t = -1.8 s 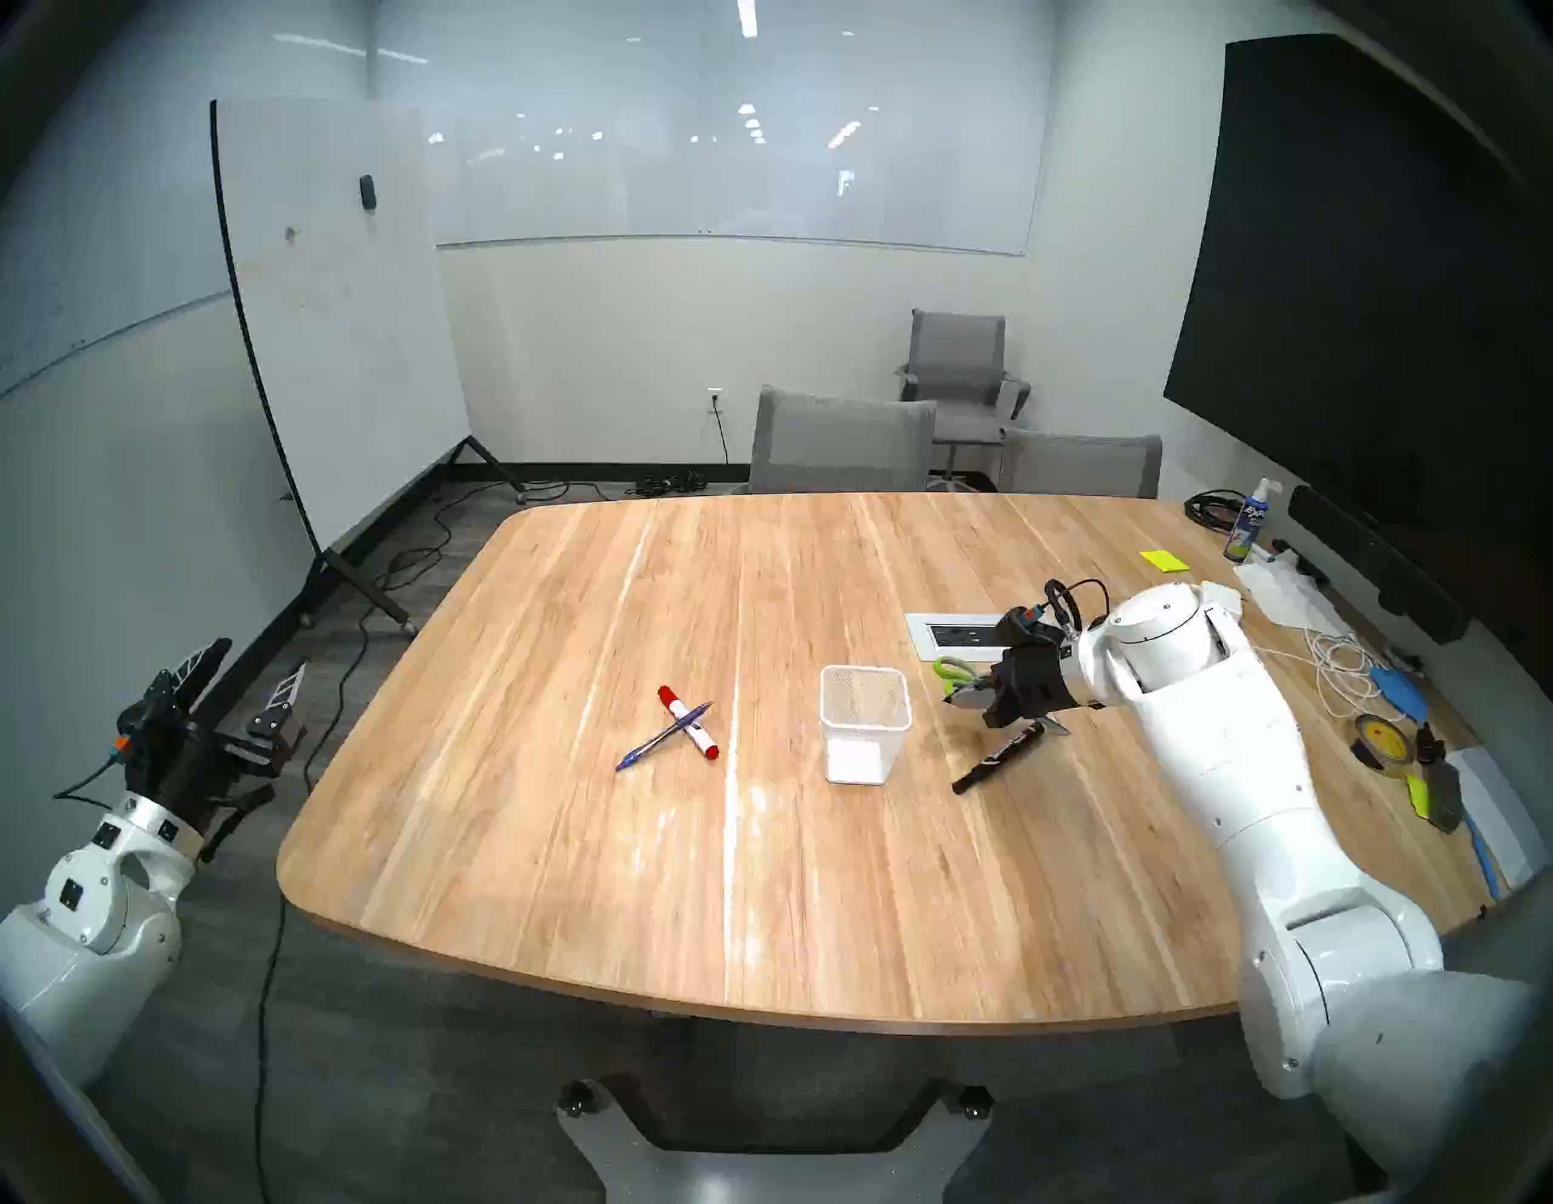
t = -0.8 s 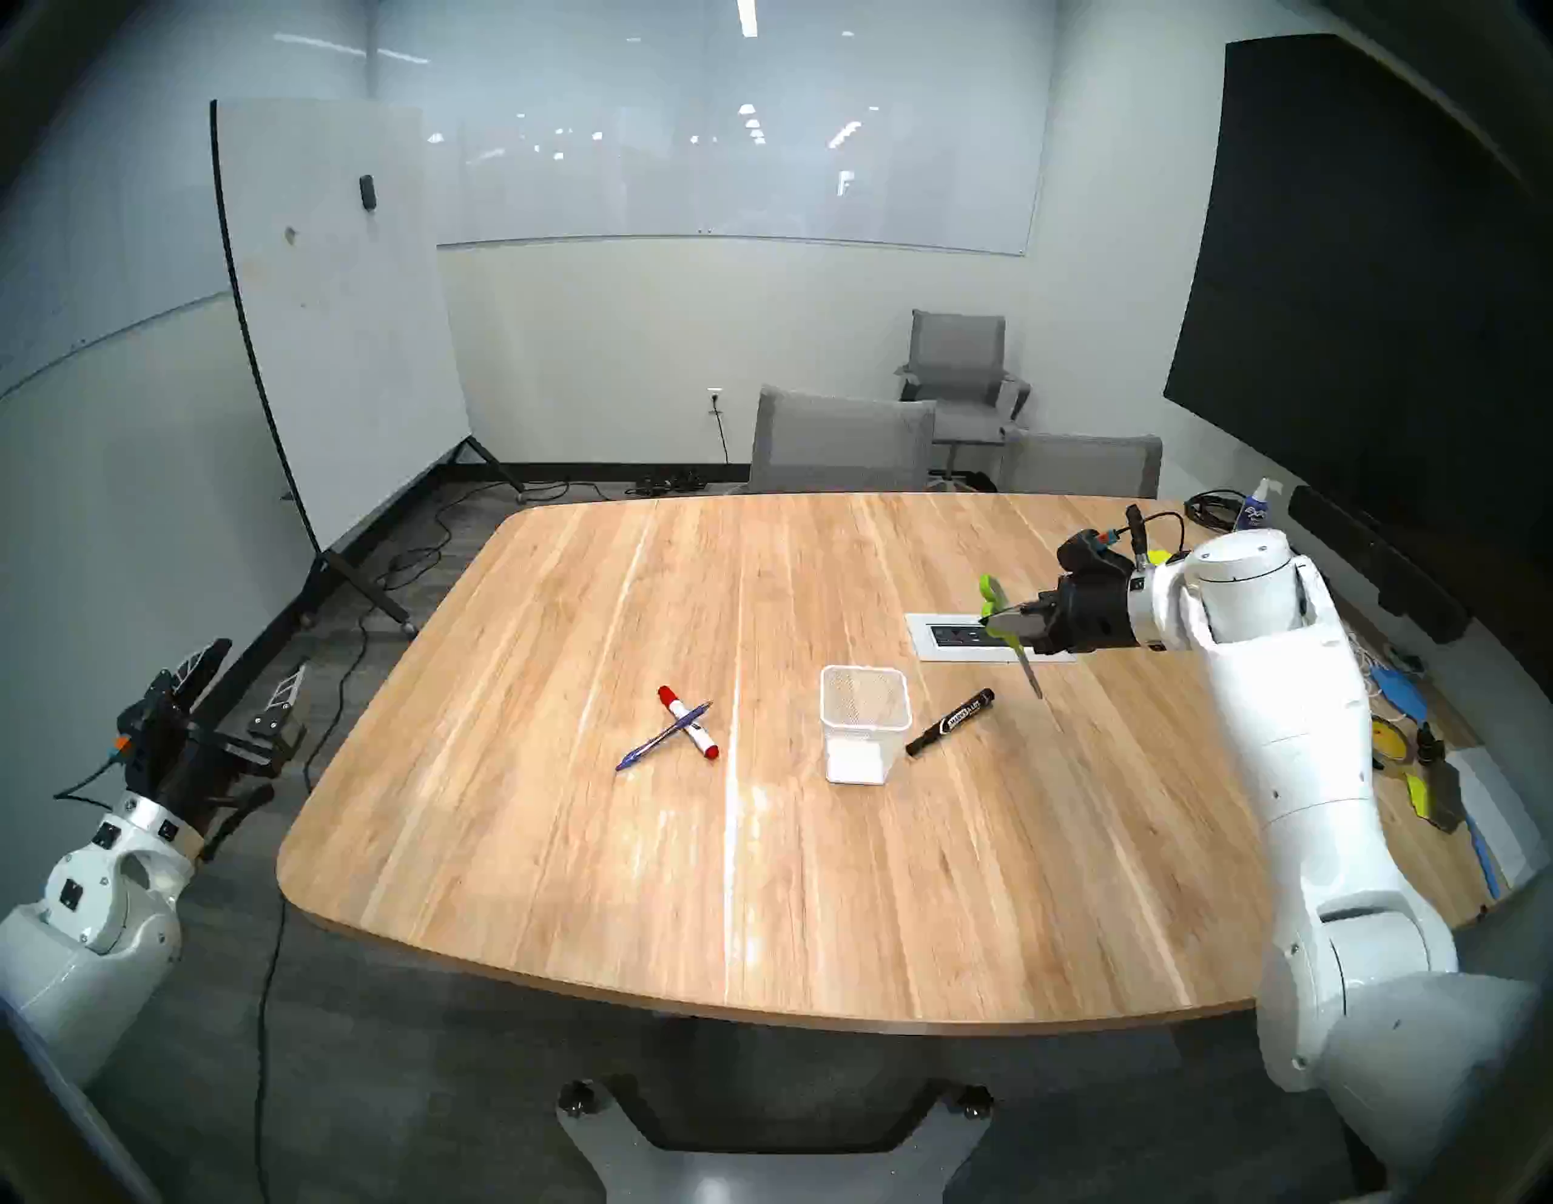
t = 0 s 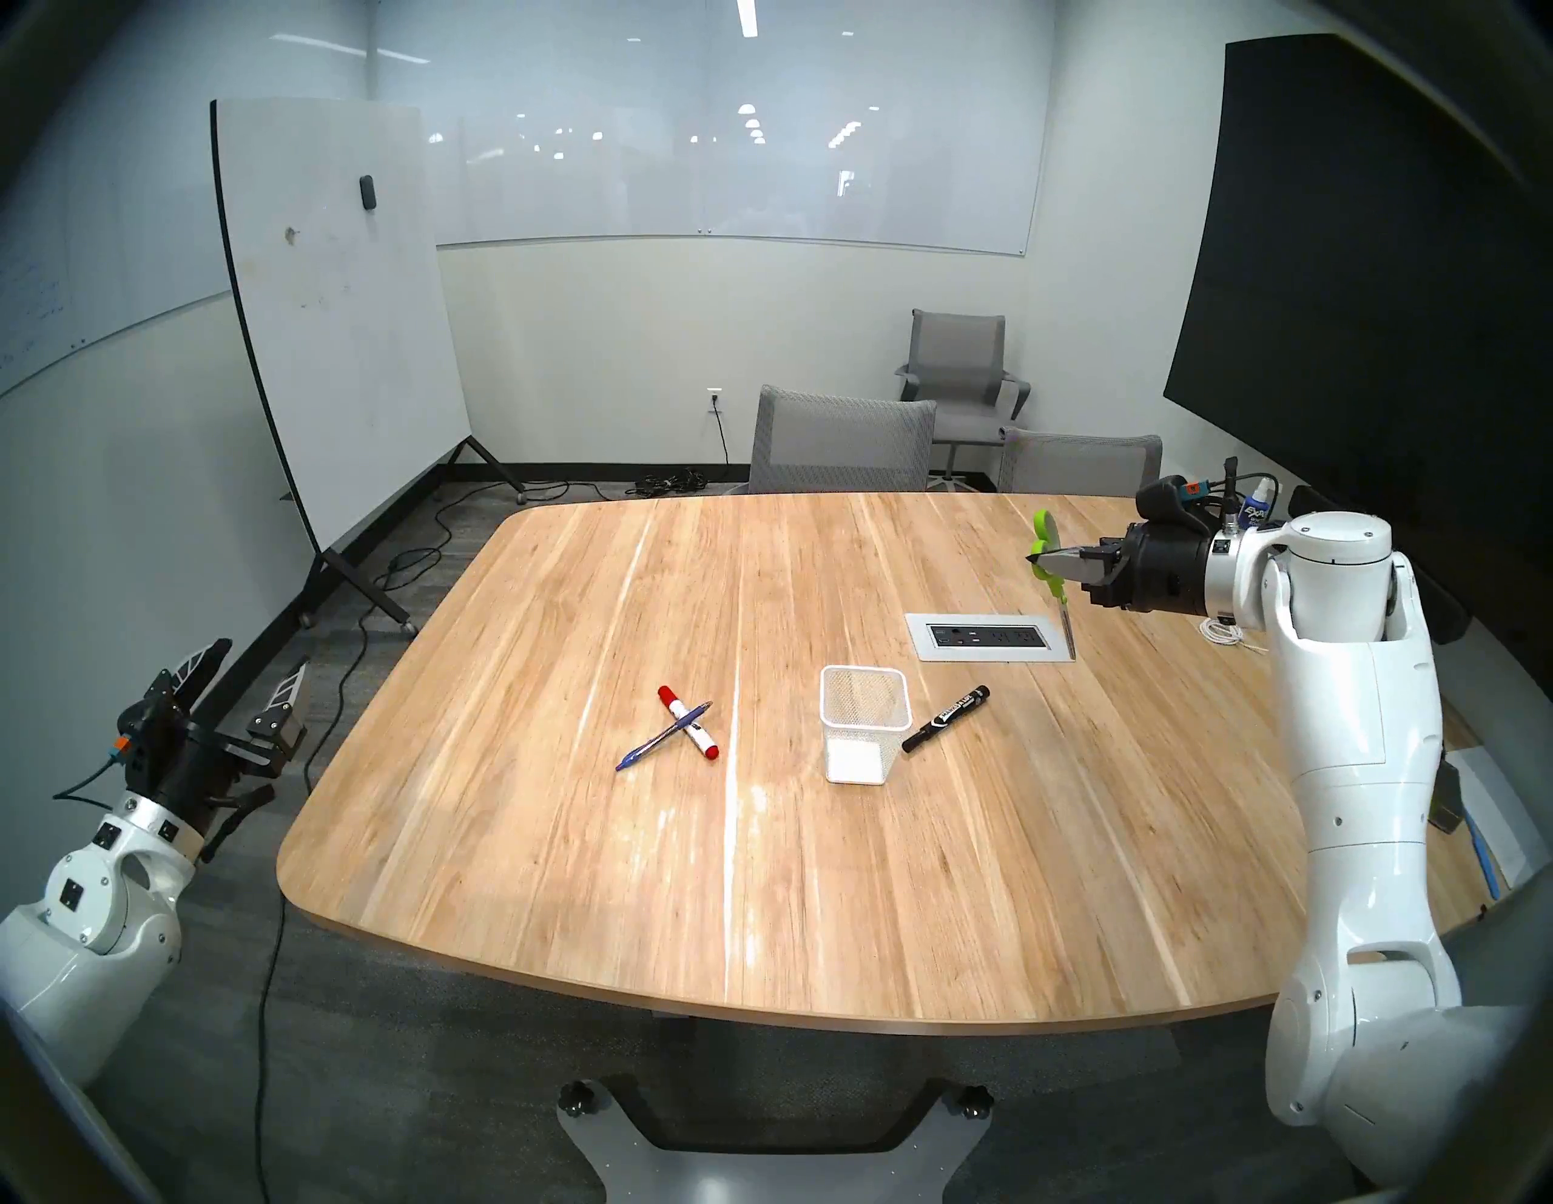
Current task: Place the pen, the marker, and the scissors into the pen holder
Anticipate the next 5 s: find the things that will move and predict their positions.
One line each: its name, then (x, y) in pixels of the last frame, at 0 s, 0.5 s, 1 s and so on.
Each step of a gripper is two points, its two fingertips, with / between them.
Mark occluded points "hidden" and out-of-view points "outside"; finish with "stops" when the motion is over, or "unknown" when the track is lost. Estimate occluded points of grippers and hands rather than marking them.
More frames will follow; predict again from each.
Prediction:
green-handled scissors: (1053, 575) (1056, 558) (1053, 570) (1034, 580) (1019, 578) (993, 582) (967, 586) (941, 590) (922, 604) (898, 592) (876, 590)
robot's right gripper: (1040, 561)/(1038, 562) (1045, 542)/(1044, 543) (1045, 551)/(1044, 552) (1026, 564)/(1025, 565) (1014, 560)/(1013, 561) (1006, 550)/(1005, 551) (980, 559)/(979, 560) (941, 574)/(939, 575) (918, 588)/(917, 589) (894, 579)/(892, 580) (870, 576)/(869, 577)

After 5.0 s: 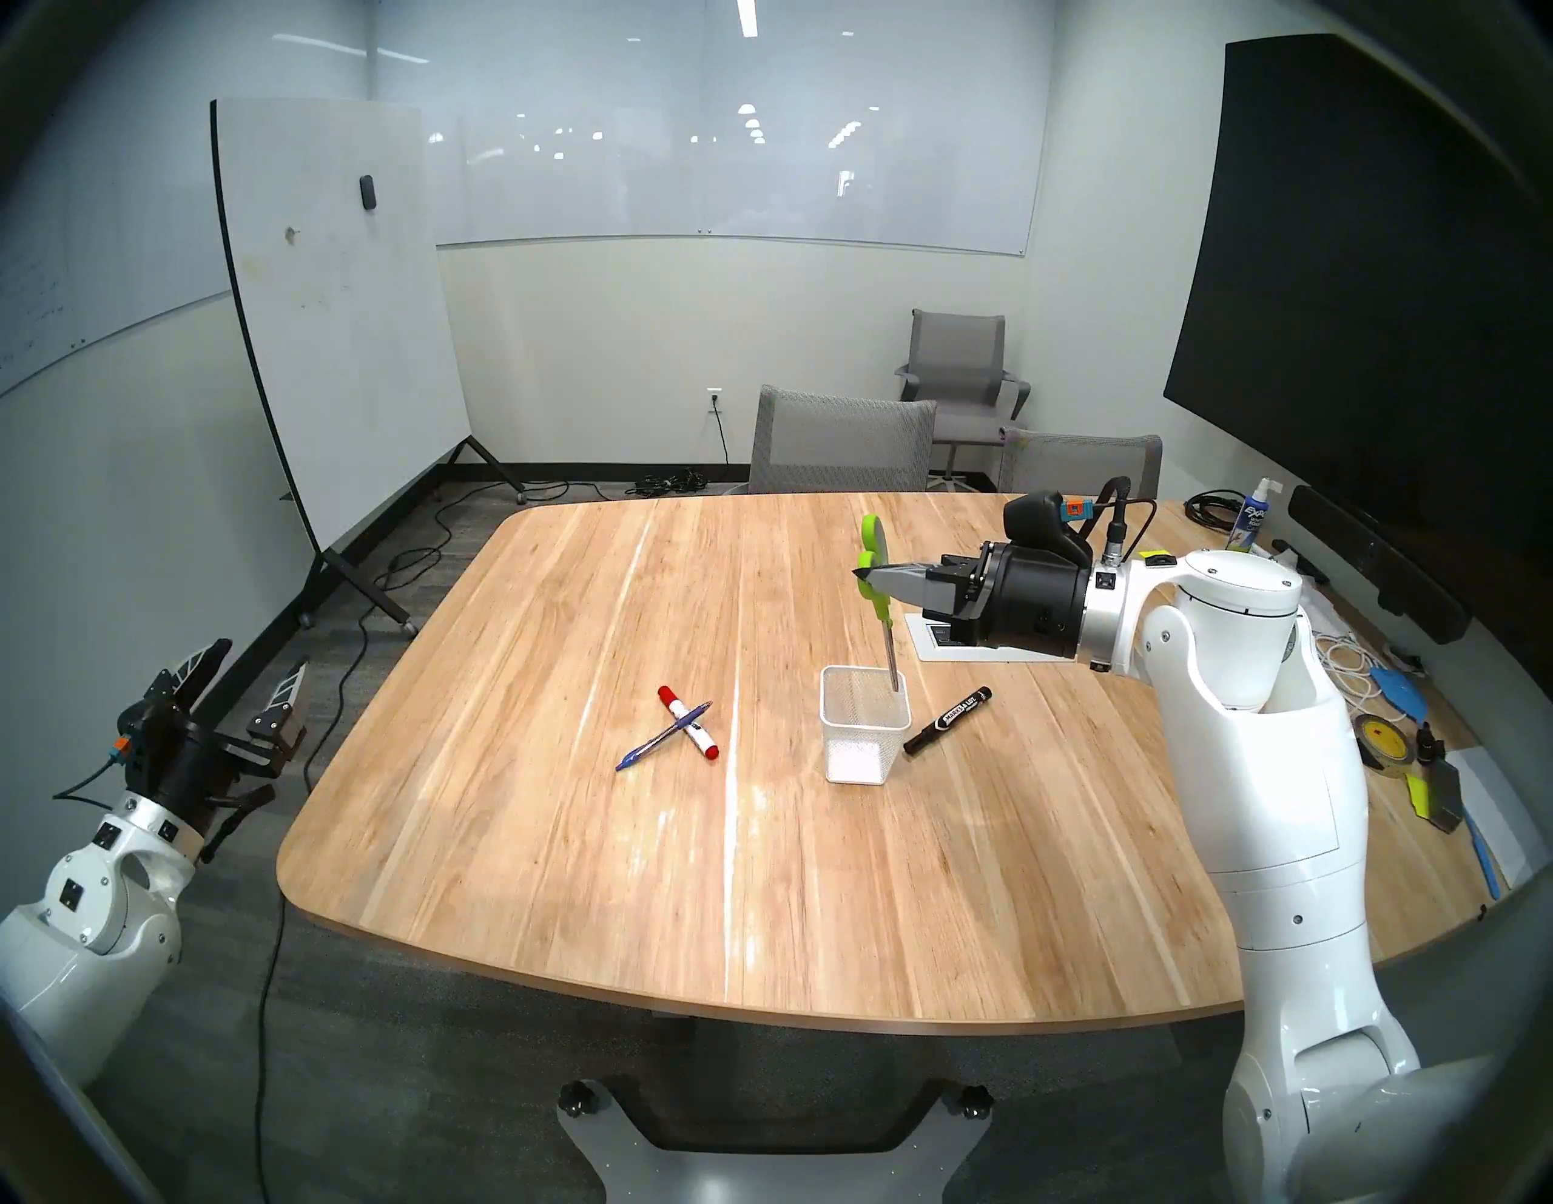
green-handled scissors: (876, 590) (866, 601) (861, 617) (861, 636) (847, 660) (848, 678) stops
robot's right gripper: (870, 576)/(869, 577) (857, 588)/(855, 589) (853, 602)/(852, 603) (853, 625)/(852, 626) (836, 652)/(834, 653) (836, 672)/(835, 673) (838, 683)/(837, 684) (841, 686)/(837, 690) (854, 669)/(820, 701) (880, 642)/(846, 671) (946, 617)/(912, 642)

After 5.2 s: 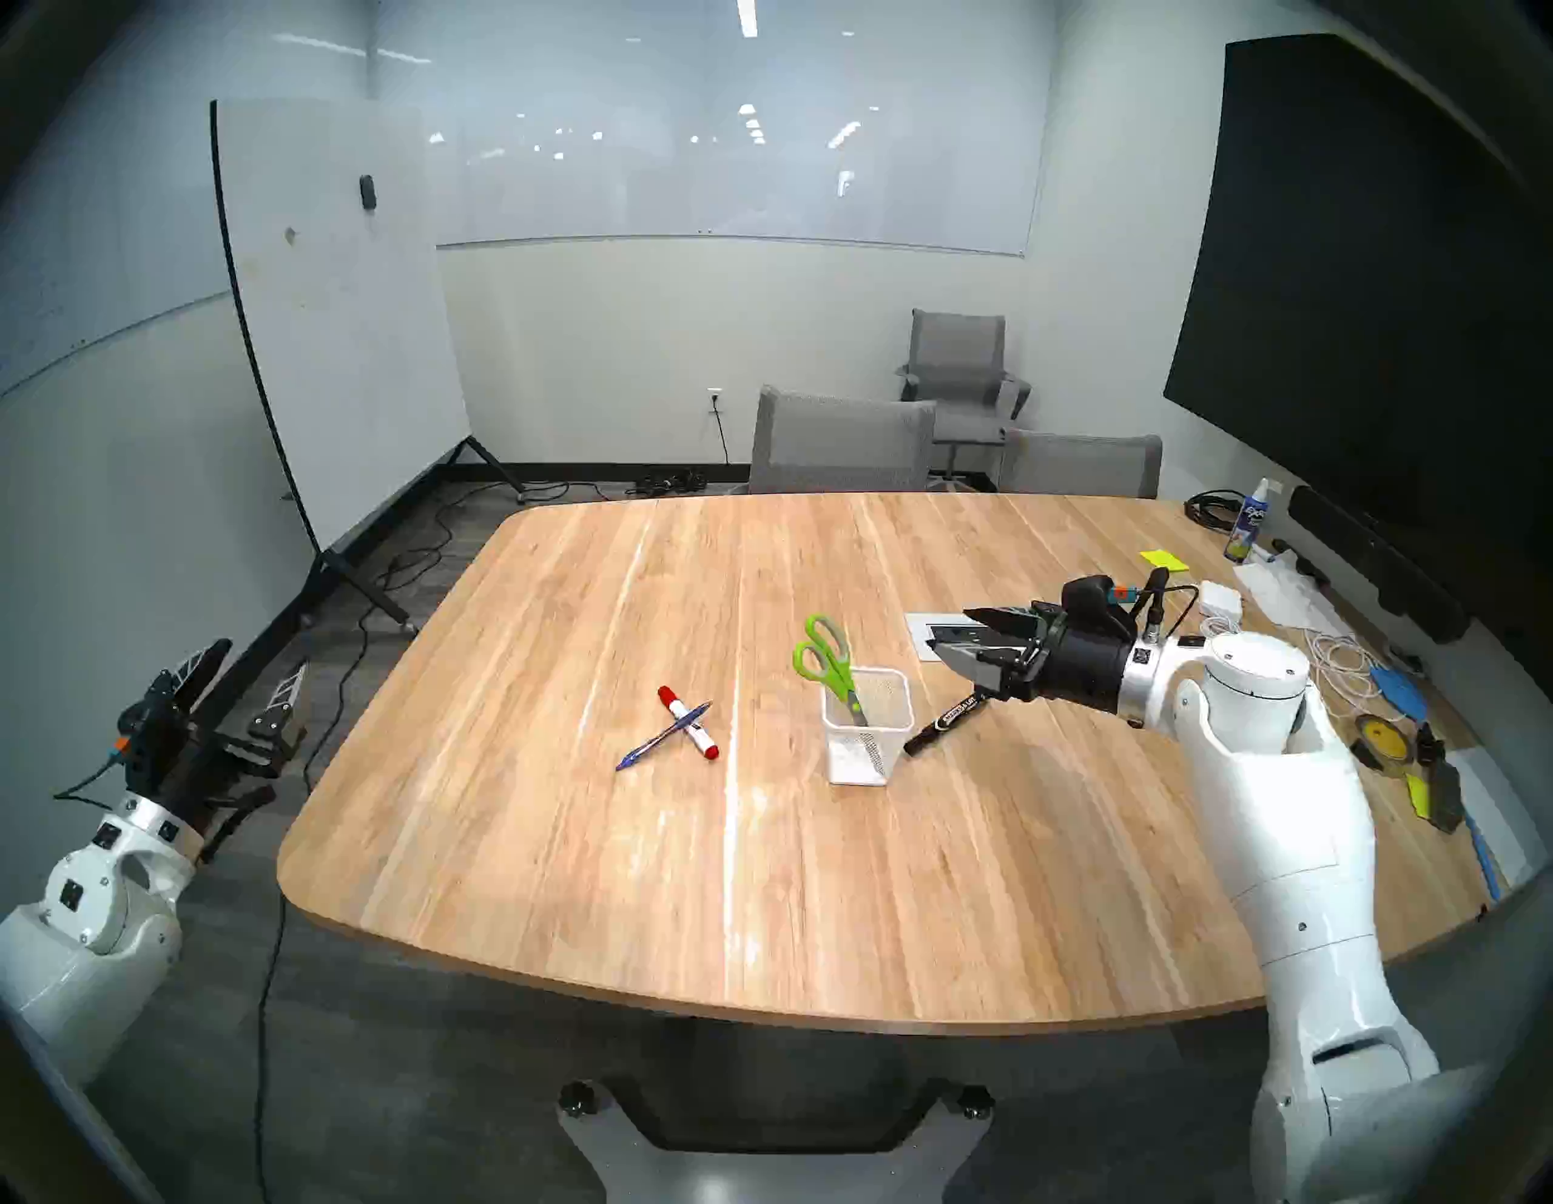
robot's right gripper: (966, 616)/(931, 644) (1024, 609)/(988, 641) (1055, 640)/(1026, 679) (1047, 639)/(1024, 683) (1029, 637)/(1012, 687) (1011, 637)/(997, 689) (994, 643)/(981, 698) (986, 660)/(974, 713) (976, 674)/(963, 725) (971, 680)/(959, 730) (961, 684)/(951, 734)

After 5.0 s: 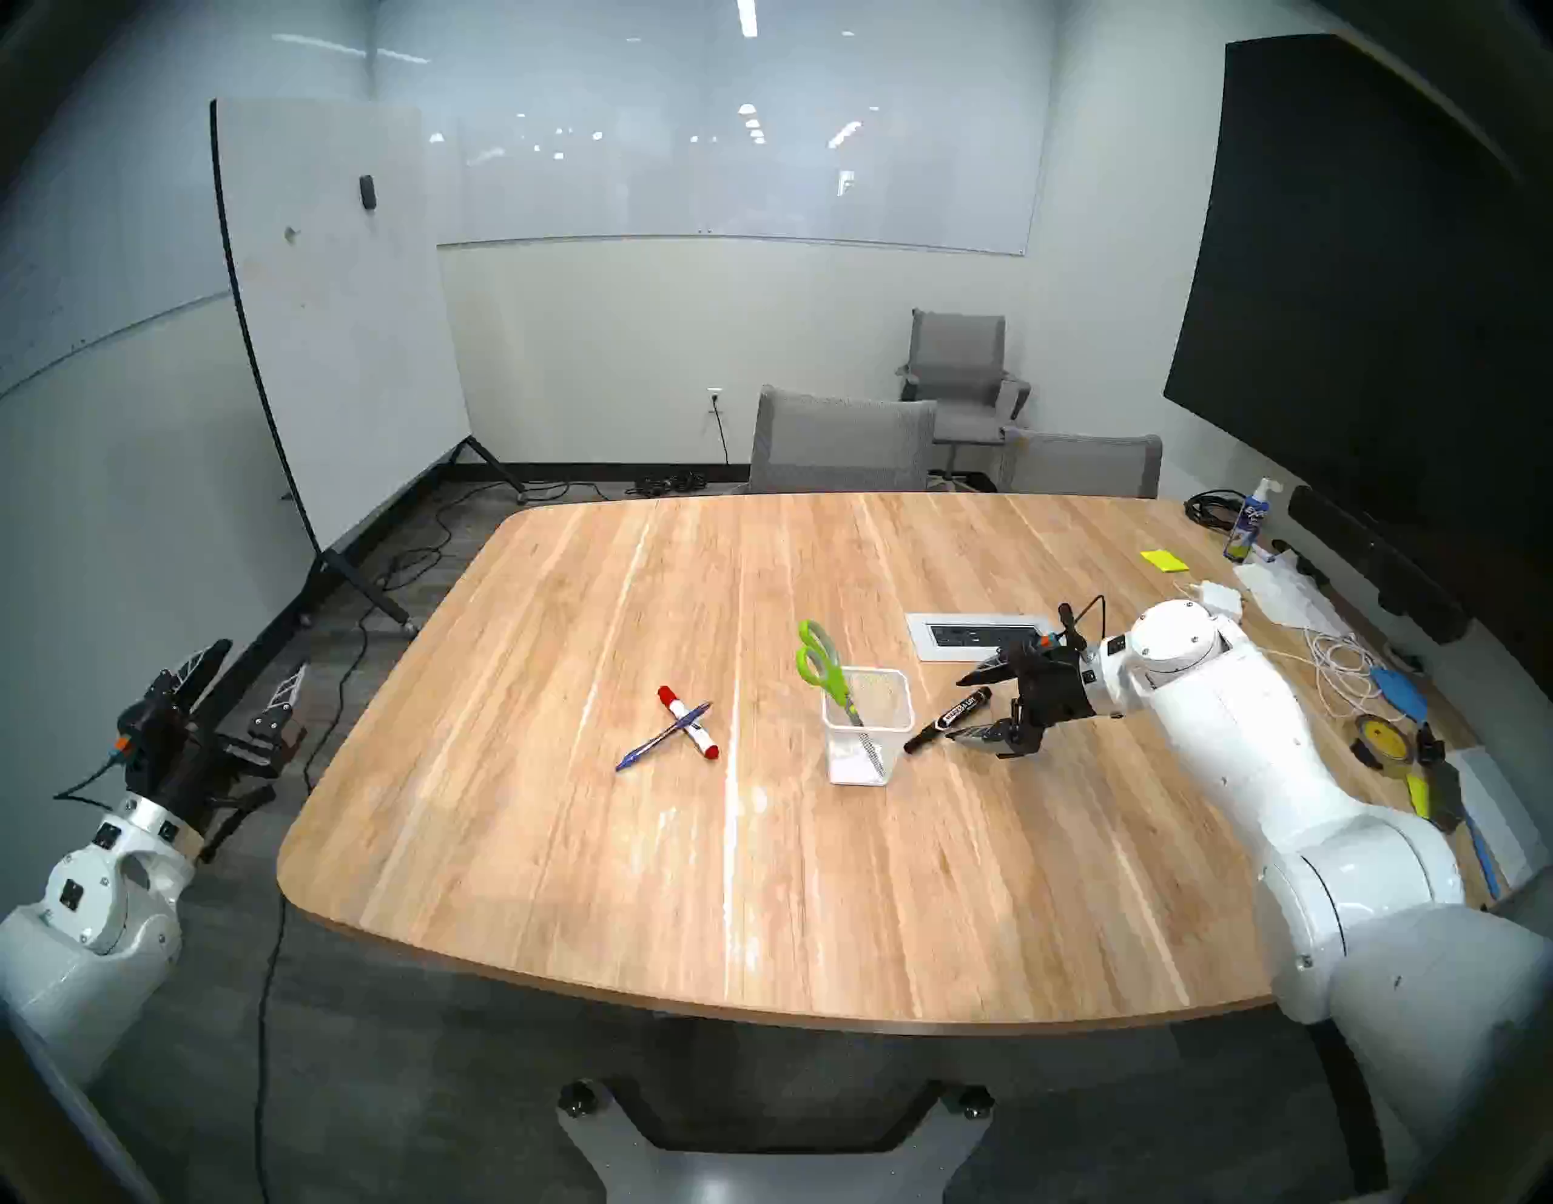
robot's right gripper: (961, 684)/(951, 734) (956, 683)/(947, 733) (956, 697)/(947, 746) (952, 699)/(942, 748) (952, 707)/(942, 756) (951, 710)/(941, 758) (955, 704)/(948, 753) (970, 710)/(960, 758) (976, 708)/(961, 753) (976, 709)/(964, 755) (977, 738)/(975, 745)

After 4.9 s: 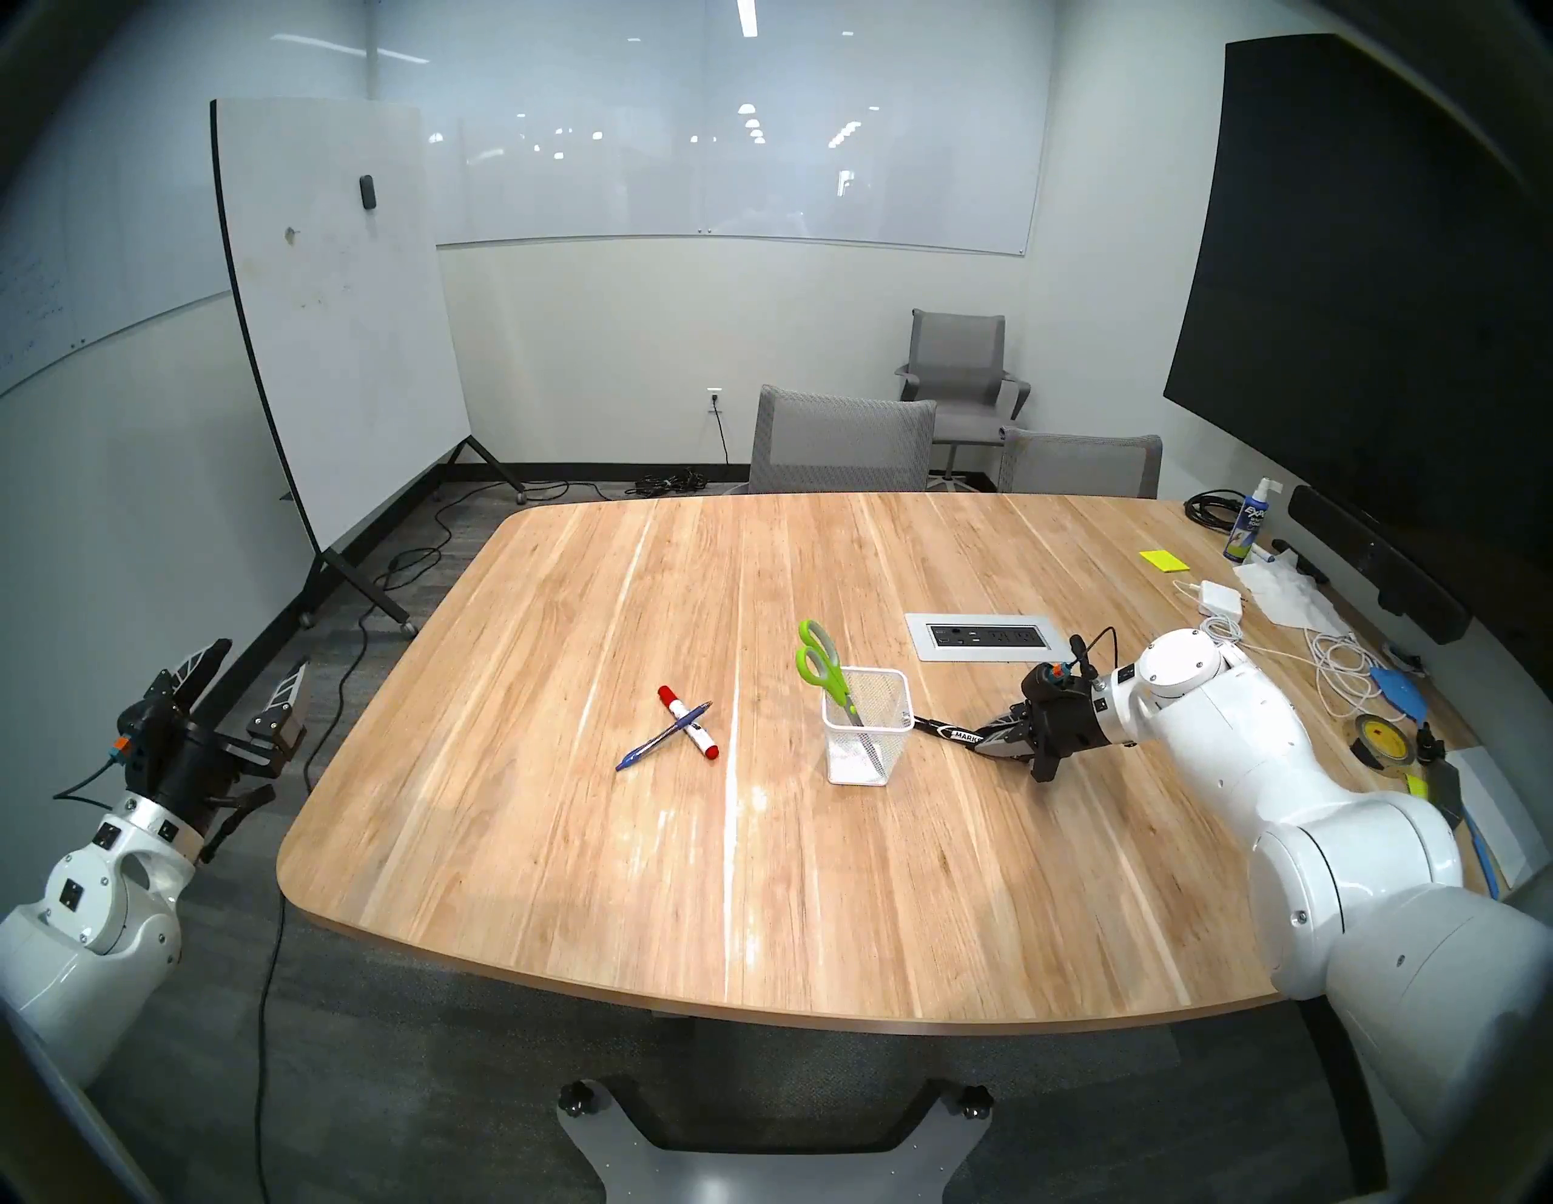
black marker: (963, 736) (963, 738) (978, 726) (995, 692) (993, 665) (979, 653) (956, 637) (957, 636) (962, 622) (965, 609) (965, 601)
robot's right gripper: (976, 738)/(975, 744) (981, 741)/(979, 748) (1001, 735)/(999, 741) (1018, 704)/(1015, 710) (1016, 682)/(1014, 688) (1005, 676)/(1003, 680) (983, 660)/(980, 665) (988, 668)/(986, 673) (992, 660)/(990, 666) (994, 641)/(991, 646) (992, 639)/(990, 644)

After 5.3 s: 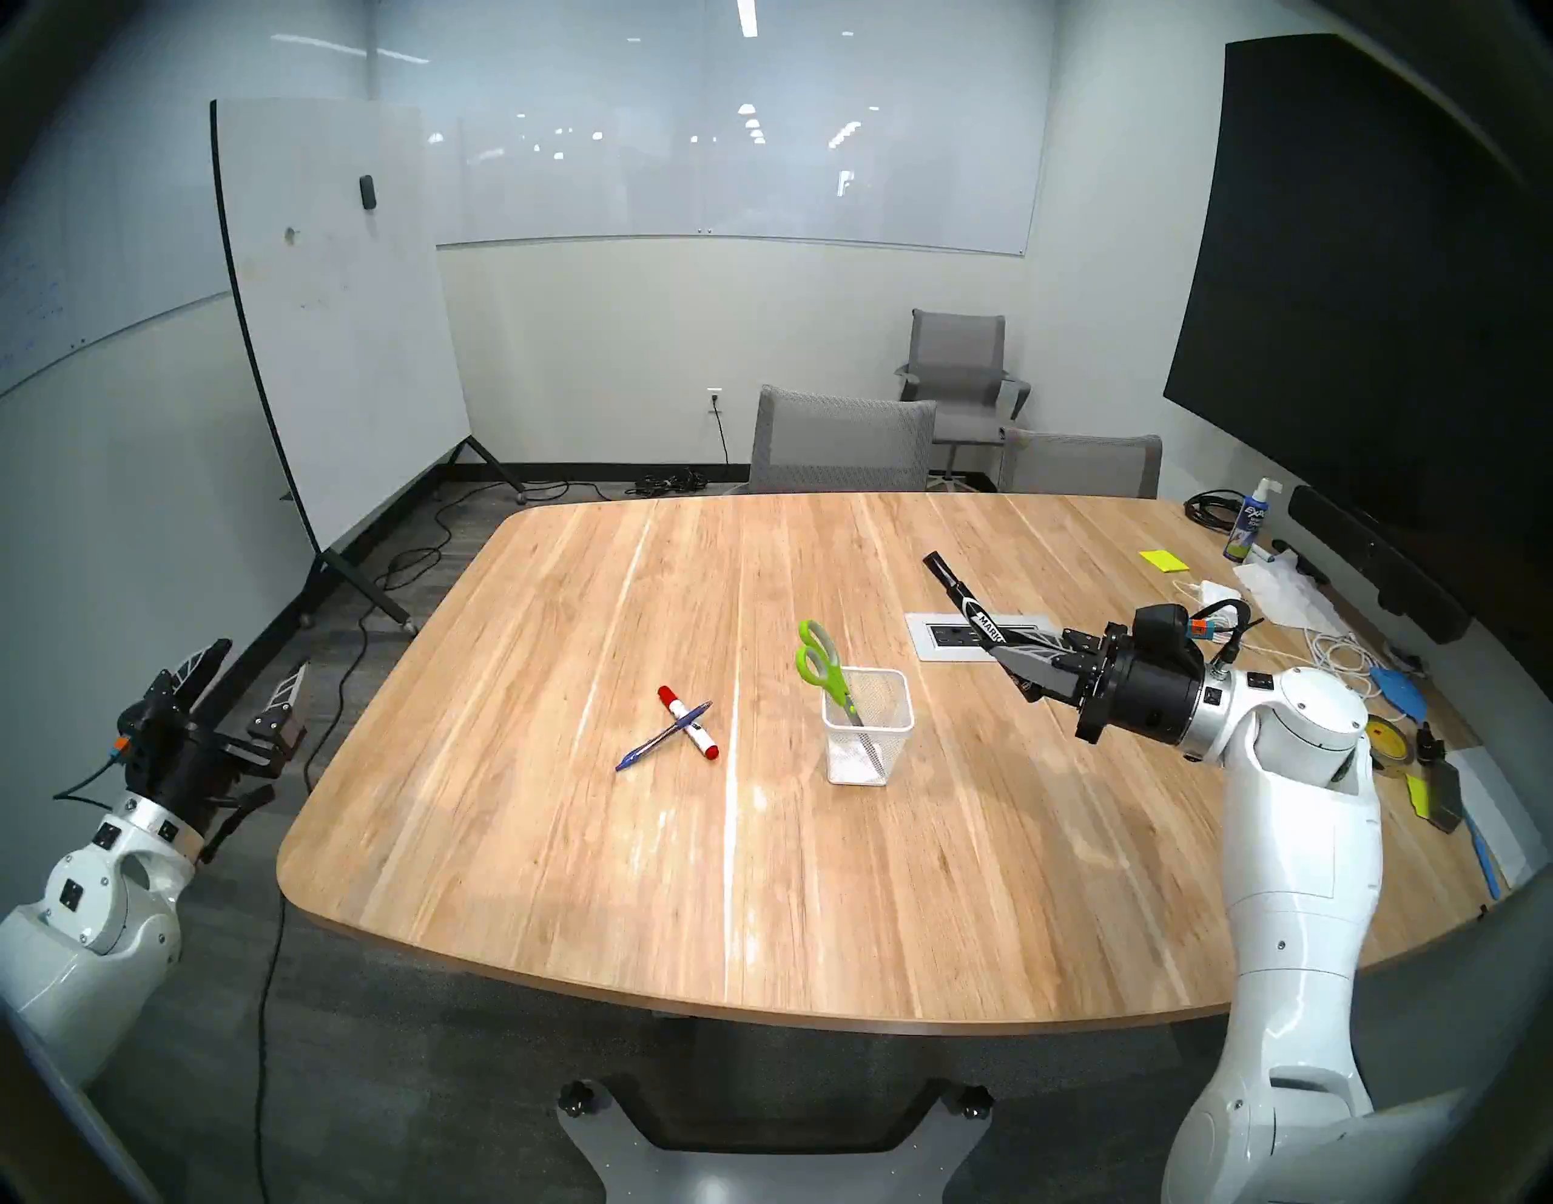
robot's left gripper: (228, 639)/(301, 654) (228, 639)/(301, 654) (239, 646)/(311, 662) (313, 668)/(385, 690) (377, 656)/(447, 683) (439, 660)/(506, 688) (501, 635)/(566, 670) (539, 626)/(603, 661) (592, 609)/(655, 646) (649, 598)/(710, 637) (681, 591)/(741, 630)

